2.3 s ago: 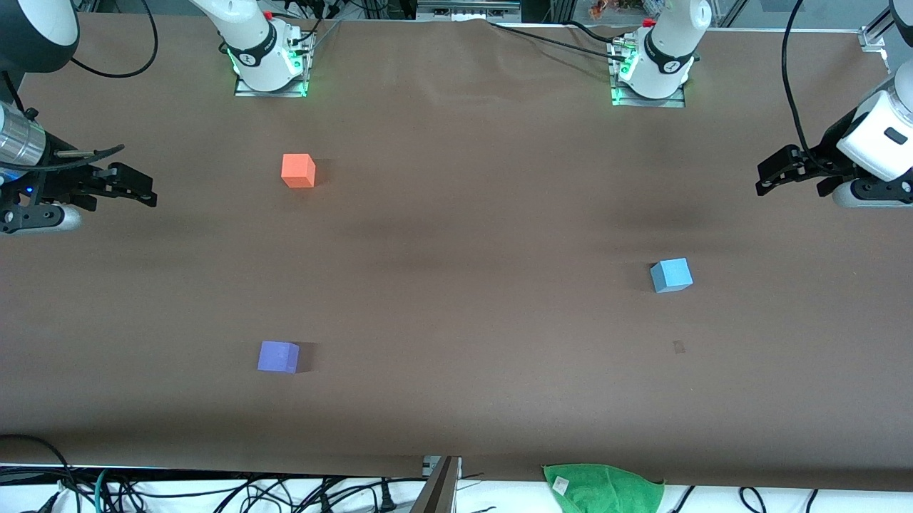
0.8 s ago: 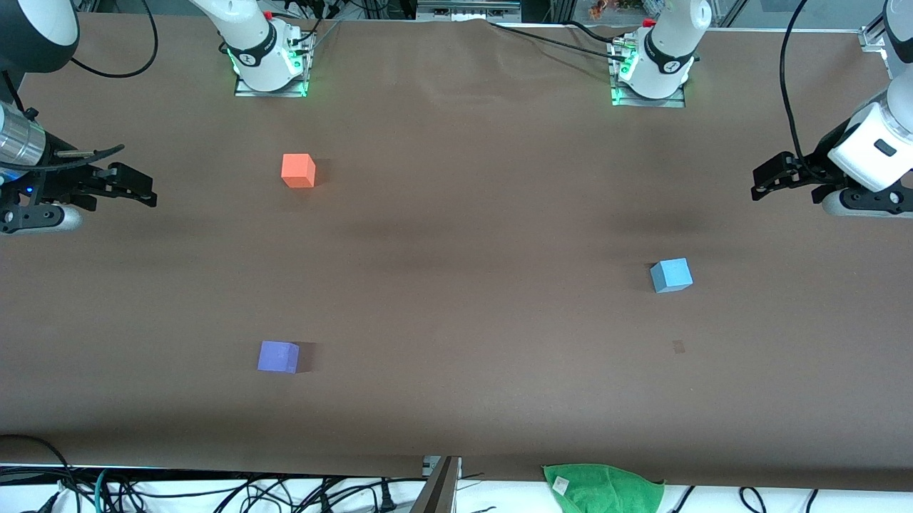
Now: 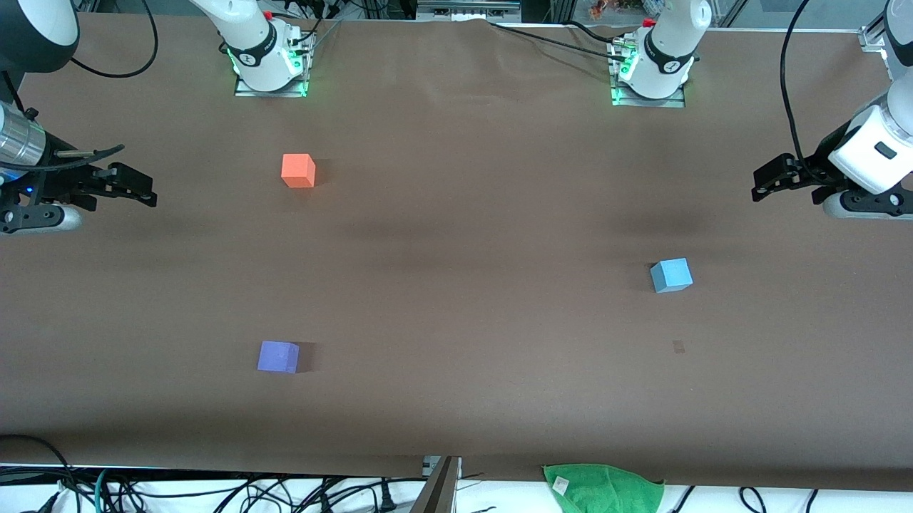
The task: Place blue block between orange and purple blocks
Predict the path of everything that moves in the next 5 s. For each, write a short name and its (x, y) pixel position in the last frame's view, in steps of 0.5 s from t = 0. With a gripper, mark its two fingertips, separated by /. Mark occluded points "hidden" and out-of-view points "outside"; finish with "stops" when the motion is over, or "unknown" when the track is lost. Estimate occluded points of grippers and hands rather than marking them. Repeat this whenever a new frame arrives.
light blue block: (672, 275) (672, 275) (672, 275) (672, 275) (672, 275) (672, 275) (672, 275) (672, 275) (662, 270) (598, 258) hidden
robot's left gripper: (755, 196)/(811, 198) (752, 200)/(807, 201) (728, 232)/(776, 233) (689, 264)/(730, 263) (668, 279)/(704, 276) (663, 281)/(698, 277) (657, 280)/(690, 277) (661, 280)/(683, 279) (659, 274)/(683, 275) (597, 265)/(622, 269) (491, 234)/(517, 233)
robot's right gripper: (97, 205)/(152, 201) (97, 205)/(152, 201) (97, 205)/(152, 201) (97, 205)/(152, 201) (97, 205)/(152, 201) (97, 205)/(152, 201) (97, 205)/(151, 202) (96, 205)/(151, 202) (97, 206)/(152, 202) (113, 212)/(166, 207) (118, 217)/(171, 212)

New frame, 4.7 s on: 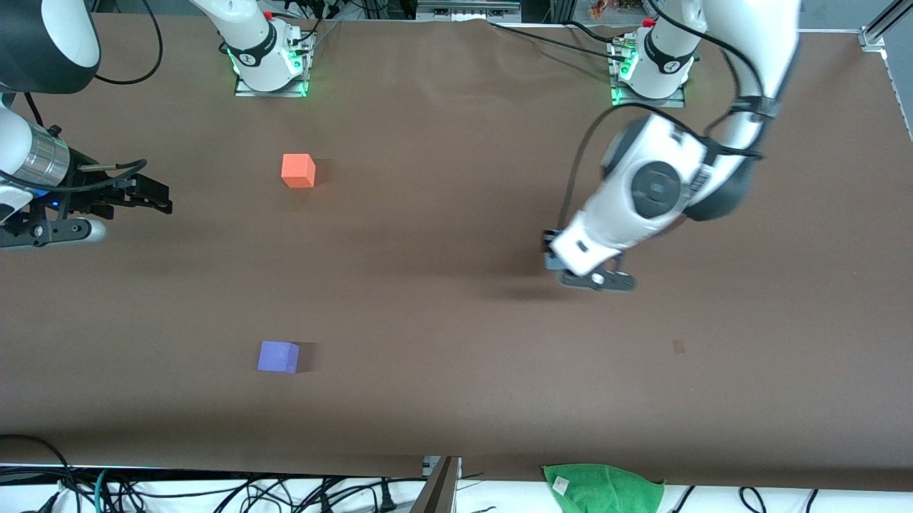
light blue block: (562, 252) hidden hidden hidden (385, 221) (390, 224) stops
robot's left gripper: (549, 252)/(575, 254) (460, 230)/(486, 228) (407, 223)/(431, 217) (367, 215)/(390, 209) (372, 220)/(394, 213) (378, 225)/(400, 219) (375, 229)/(410, 221) (378, 247)/(416, 237) (419, 237)/(464, 225) (528, 205)/(580, 200) (656, 181)/(713, 183)
robot's right gripper: (115, 214)/(168, 209) (118, 218)/(170, 213) (118, 219)/(170, 214) (122, 223)/(174, 218) (123, 224)/(174, 220) (124, 226)/(176, 222) (124, 227)/(176, 222) (140, 233)/(191, 227) (188, 239)/(237, 228) (266, 243)/(312, 227) (335, 241)/(377, 226)

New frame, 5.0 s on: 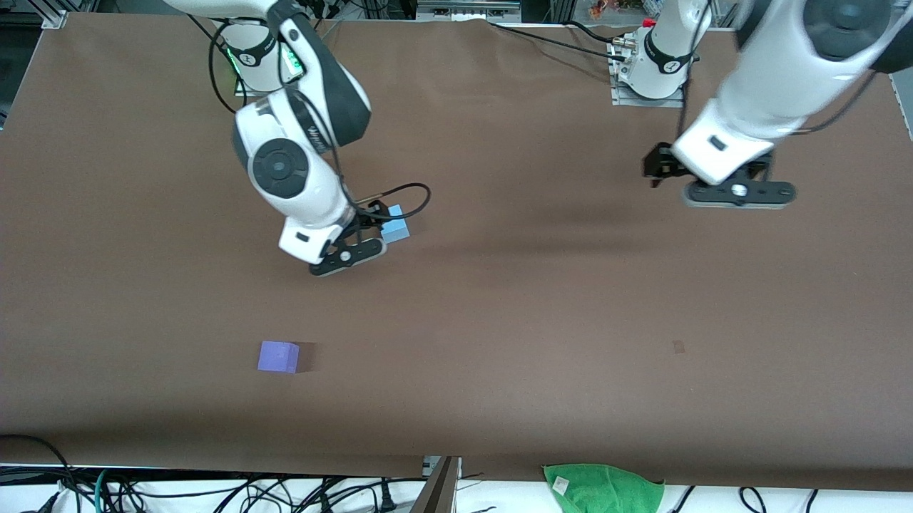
light blue block: (394, 225) (394, 225) (394, 225) (394, 225) (394, 225) (394, 226) (352, 246) (277, 263) (271, 261) (282, 258) (287, 256)
robot's left gripper: (654, 181)/(711, 183) (676, 183)/(729, 185) (699, 188)/(751, 188) (713, 189)/(765, 188) (714, 189)/(766, 188) (731, 195)/(785, 193) (745, 200)/(801, 198) (738, 204)/(793, 203) stops
robot's right gripper: (334, 241)/(376, 226) (363, 235)/(401, 221) (366, 234)/(401, 221) (375, 227)/(410, 215) (373, 226)/(408, 214) (382, 225)/(403, 218) (340, 243)/(364, 239) (258, 260)/(283, 259) (258, 257)/(282, 257) (270, 254)/(294, 254) (274, 252)/(299, 253)

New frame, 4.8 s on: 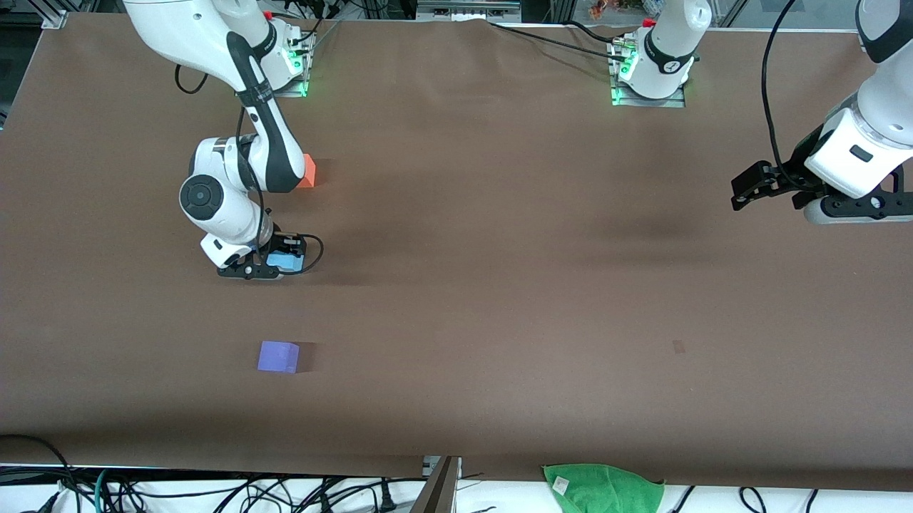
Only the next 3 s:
robot's right gripper: (274, 253)/(297, 254) (268, 253)/(304, 254) (217, 263)/(259, 261) (170, 254)/(219, 251) (113, 205)/(166, 200) (88, 174)/(144, 169) (72, 161)/(131, 158)

